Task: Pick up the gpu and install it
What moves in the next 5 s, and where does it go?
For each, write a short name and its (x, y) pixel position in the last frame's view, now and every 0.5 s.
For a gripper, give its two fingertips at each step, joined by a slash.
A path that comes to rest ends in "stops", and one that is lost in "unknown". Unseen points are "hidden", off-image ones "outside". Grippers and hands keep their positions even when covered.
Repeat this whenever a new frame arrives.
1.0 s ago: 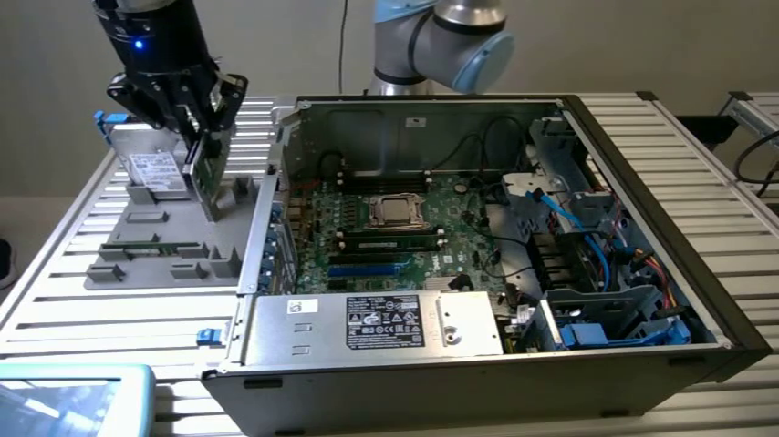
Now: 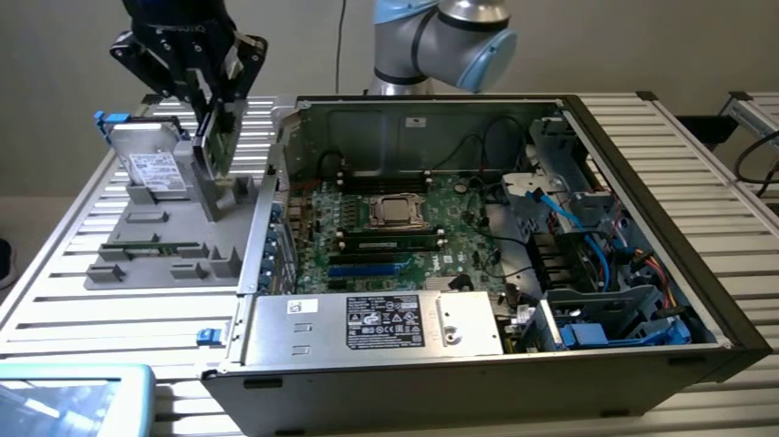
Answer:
graphics card: (220, 137) (233, 132) (246, 126) (259, 121) (272, 115) (295, 118) (320, 122) (346, 128) (370, 133) (392, 138) (409, 142)
gripper: (227, 124)/(209, 123) (232, 113)/(214, 112) (245, 104)/(226, 103) (264, 101)/(245, 99) (286, 101)/(267, 100) (310, 104)/(291, 102) (332, 108)/(314, 107) (355, 115)/(337, 114) (378, 122)/(361, 121) (400, 129)/(383, 128) (415, 136)/(398, 135)

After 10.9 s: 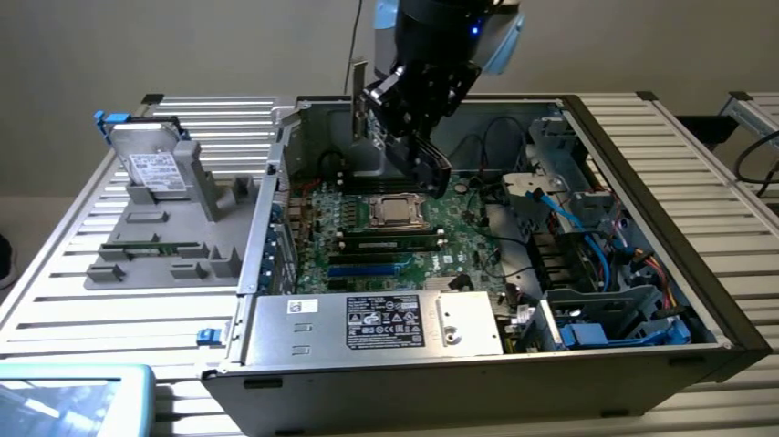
graphics card: (403, 149) (401, 150) (400, 150) (398, 151) (397, 153) (396, 155) (396, 158) (396, 161) (397, 163) (397, 167) (399, 170)
gripper: (415, 147)/(403, 153) (415, 148)/(404, 155) (414, 149)/(404, 156) (414, 150)/(405, 158) (413, 152)/(406, 160) (413, 153)/(406, 162) (412, 155)/(407, 164) (412, 156)/(409, 166) (413, 158)/(411, 168) (413, 160)/(413, 170) (414, 163)/(415, 173)

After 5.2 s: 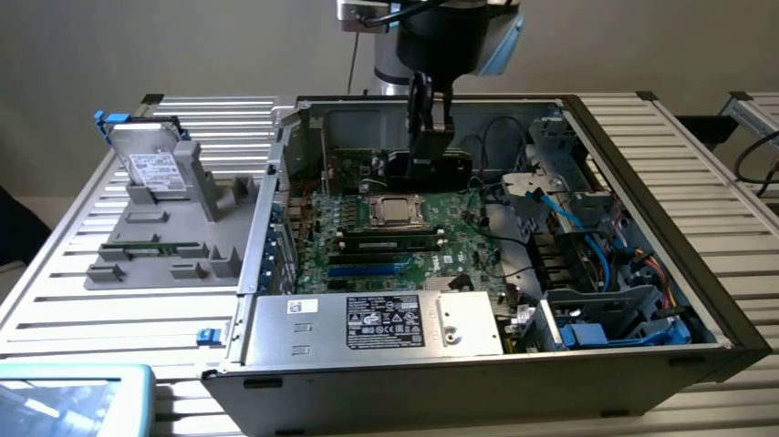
graphics card: (400, 171) (403, 175) (402, 177) (399, 178) (395, 180) (388, 181) (383, 186) (379, 192) (376, 199) (373, 206) (370, 213)
gripper: (415, 164)/(417, 174) (417, 167)/(420, 177) (417, 167)/(419, 177) (414, 170)/(416, 180) (411, 171)/(413, 181) (402, 171)/(404, 181) (398, 176)/(400, 186) (395, 182)/(397, 192) (386, 188)/(387, 198) (384, 196)/(385, 206) (384, 204)/(385, 214)

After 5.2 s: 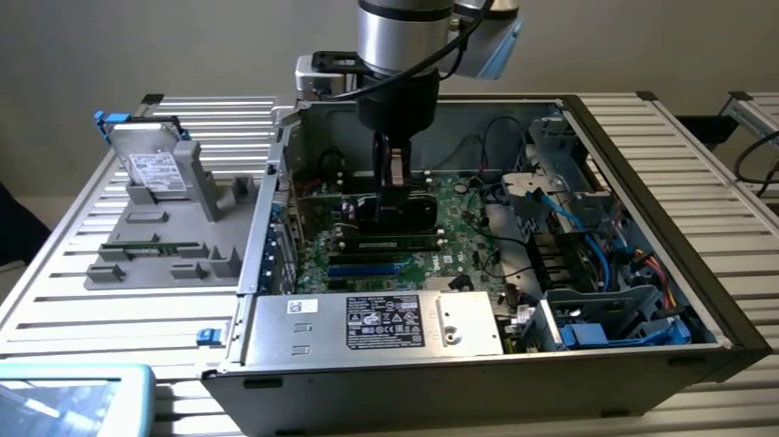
graphics card: (369, 216) (369, 223) (369, 229) (369, 235) (369, 239) (368, 241) (366, 243) (365, 244) stops
gripper: (384, 207)/(385, 218) (384, 215)/(385, 226) (383, 220)/(385, 231) (383, 226)/(384, 237) (383, 231)/(384, 242) (380, 232)/(381, 243) (379, 235)/(379, 246) stops

